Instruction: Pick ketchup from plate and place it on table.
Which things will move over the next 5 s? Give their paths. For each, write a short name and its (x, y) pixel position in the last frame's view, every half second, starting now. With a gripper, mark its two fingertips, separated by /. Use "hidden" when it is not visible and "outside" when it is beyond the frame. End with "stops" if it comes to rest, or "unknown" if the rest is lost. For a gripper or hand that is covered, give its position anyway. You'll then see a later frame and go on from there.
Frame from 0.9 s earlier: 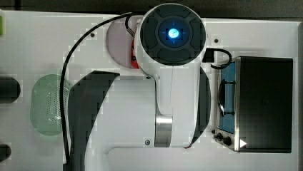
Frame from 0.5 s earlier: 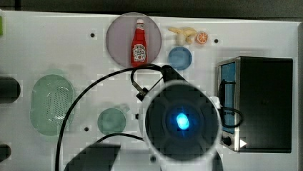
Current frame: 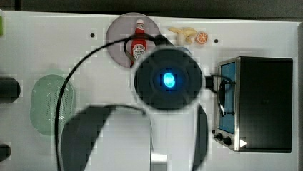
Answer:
red ketchup bottle: (139, 44) (139, 44) (139, 44) hidden hidden hidden hidden hidden (158, 34) (167, 65) (167, 94)
gripper: (169, 96)/(145, 73) (159, 79)/(141, 62) (154, 72)/(135, 61) (152, 63)/(132, 59) (152, 49)/(132, 48) (148, 50)/(130, 50) (147, 46)/(134, 46) (147, 49)/(133, 49) (162, 42)/(143, 40) (177, 79)/(158, 75) (174, 107)/(159, 103)

